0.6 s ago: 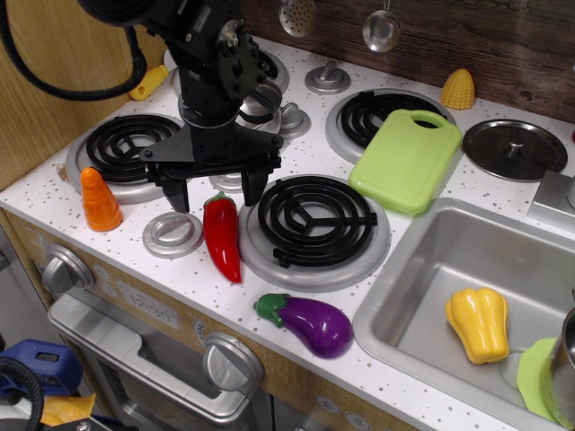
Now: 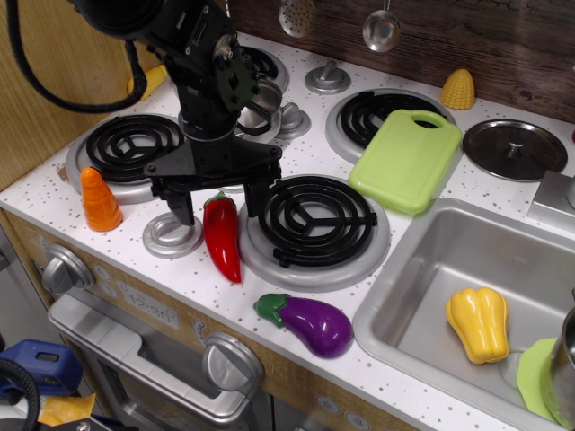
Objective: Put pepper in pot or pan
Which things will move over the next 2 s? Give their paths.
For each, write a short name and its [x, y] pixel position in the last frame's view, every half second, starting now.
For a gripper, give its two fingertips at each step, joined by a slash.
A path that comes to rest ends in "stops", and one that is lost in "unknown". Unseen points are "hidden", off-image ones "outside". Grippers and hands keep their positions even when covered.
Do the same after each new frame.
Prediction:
red chili pepper: [222, 236] [223, 235] [228, 227] [206, 150] [232, 105]
black robot gripper: [187, 224]/[253, 216] [193, 237]/[252, 226] [202, 231]/[248, 224] [178, 148]/[228, 148] [212, 98]/[256, 101]

